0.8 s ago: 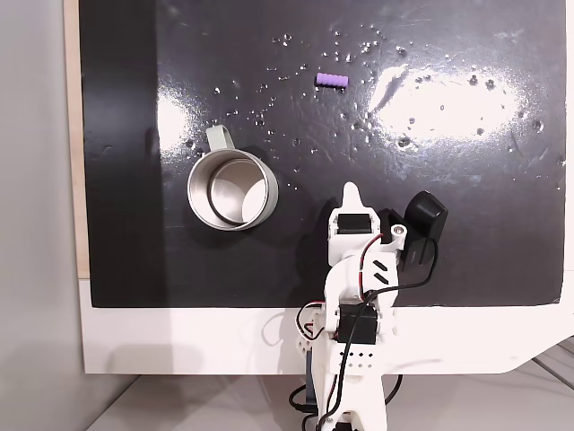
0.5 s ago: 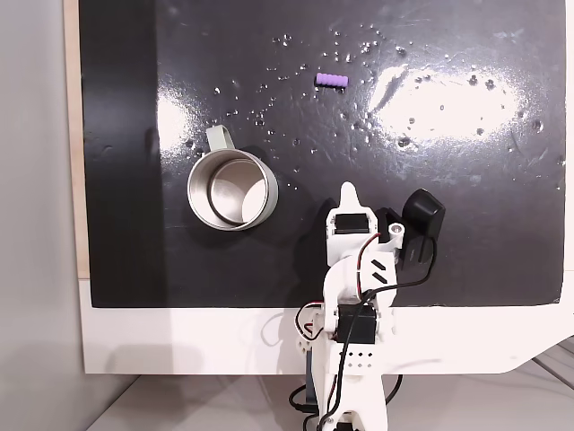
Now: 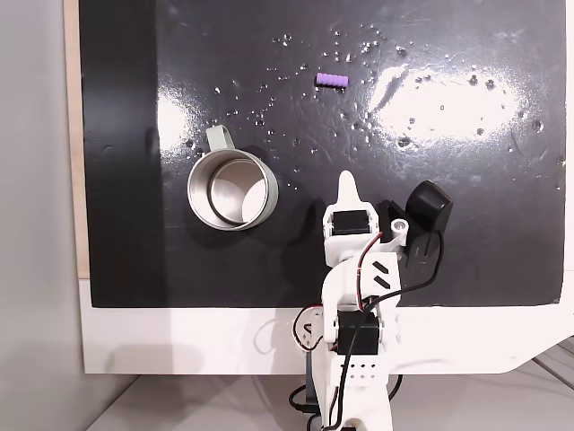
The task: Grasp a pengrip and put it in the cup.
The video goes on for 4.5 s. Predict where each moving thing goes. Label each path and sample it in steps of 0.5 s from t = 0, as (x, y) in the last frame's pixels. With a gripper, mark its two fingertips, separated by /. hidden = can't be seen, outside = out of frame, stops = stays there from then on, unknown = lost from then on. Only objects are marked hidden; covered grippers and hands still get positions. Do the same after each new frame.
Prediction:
white robot gripper: (345, 171)/(346, 178) (347, 118)/(345, 142) (349, 92)/(342, 126) (348, 79)/(340, 112) (342, 71)/(336, 99) (335, 75)/(332, 90) (337, 78)/(335, 89) (299, 118)/(299, 127) (250, 167)/(254, 176) (222, 197)/(227, 205)

